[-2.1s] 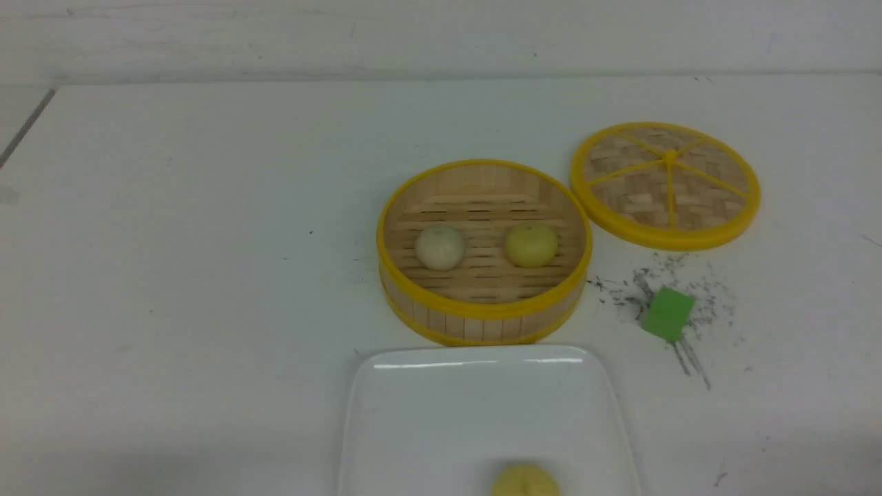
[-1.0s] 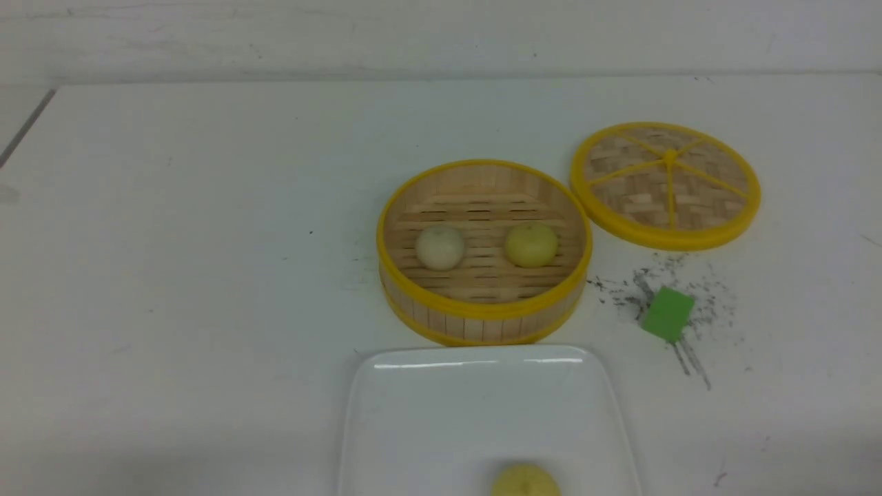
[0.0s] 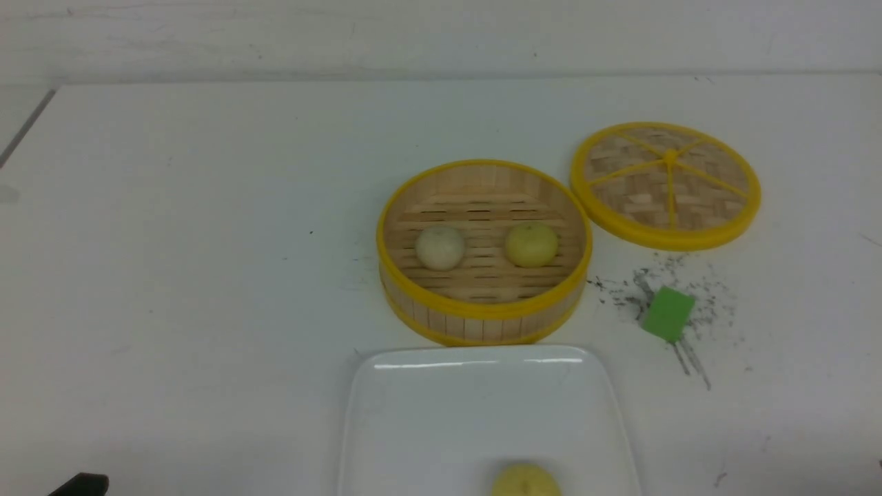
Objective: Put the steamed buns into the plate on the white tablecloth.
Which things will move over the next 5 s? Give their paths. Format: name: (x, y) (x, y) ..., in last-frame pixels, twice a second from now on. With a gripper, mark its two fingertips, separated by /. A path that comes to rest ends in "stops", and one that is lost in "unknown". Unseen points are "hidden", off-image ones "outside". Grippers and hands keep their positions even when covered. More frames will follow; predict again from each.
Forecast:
yellow steamed bun: (531, 245) (531, 245) (531, 245) (531, 245) (531, 245) (539, 238) (561, 248) (567, 414) (560, 438) stops
robot's left gripper: outside/(84, 486) outside outside (134, 487)/(141, 485) (123, 488)/(136, 483) (126, 485)/(142, 480) (124, 480)/(143, 474) (126, 418)/(146, 411) (146, 372)/(184, 354) (276, 242)/(314, 228) (431, 202)/(486, 206)
robot's right gripper: outside outside (816, 458)/(817, 458) (582, 325)/(584, 325) (508, 227)/(548, 213) (518, 245)/(536, 236) (579, 195)/(581, 194) (564, 402)/(571, 399) (551, 378)/(598, 354) outside outside

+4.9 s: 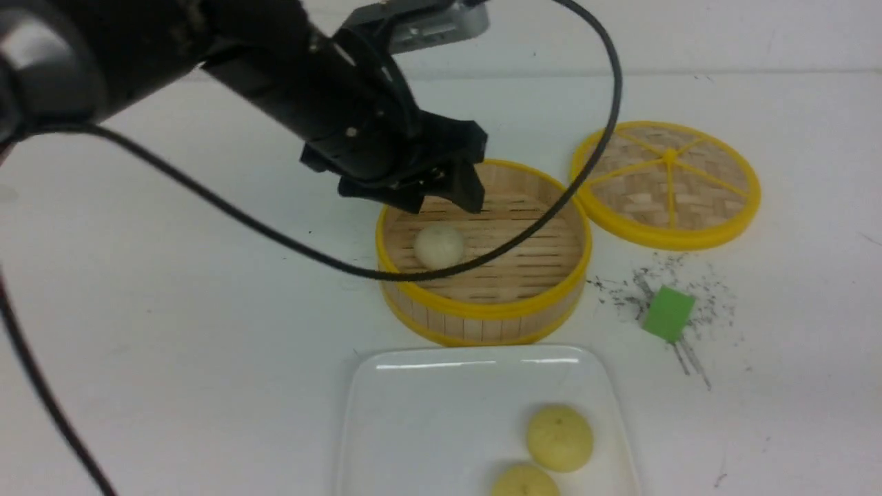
white steamed bun: (440, 247) (440, 247) (434, 265) (405, 349) (376, 433) (428, 457) (427, 466) stops
robot's left gripper: (424, 204)/(477, 203) (422, 216)/(470, 229) (435, 240)/(449, 244) (433, 79)/(437, 79) (376, 411)/(385, 412) (412, 435)/(458, 448) (414, 398)/(462, 411) (437, 397)/(442, 398) (450, 379)/(450, 380) (458, 364)/(458, 364) (417, 266)/(417, 266)

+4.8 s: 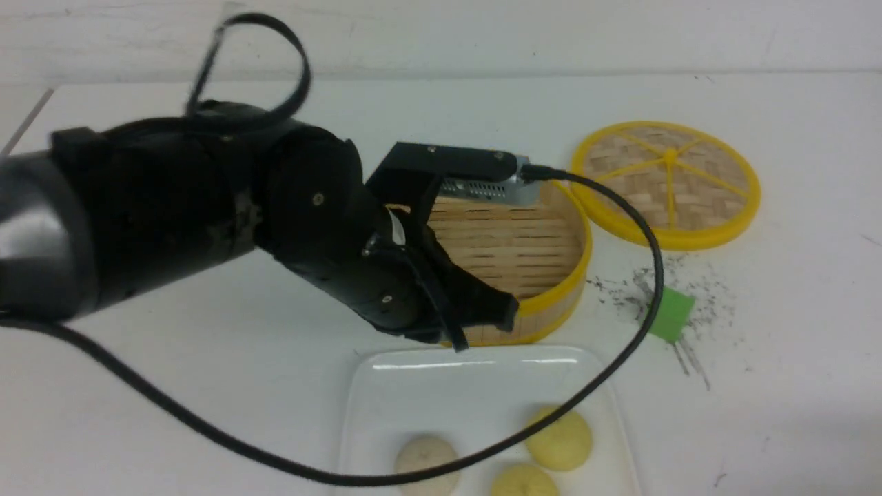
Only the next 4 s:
robot's left gripper: (453, 327)/(453, 327) (246, 235)/(247, 235) (81, 463)/(82, 464) (186, 407)/(188, 407) (178, 421)/(182, 422) (18, 473)/(25, 472) outside stops

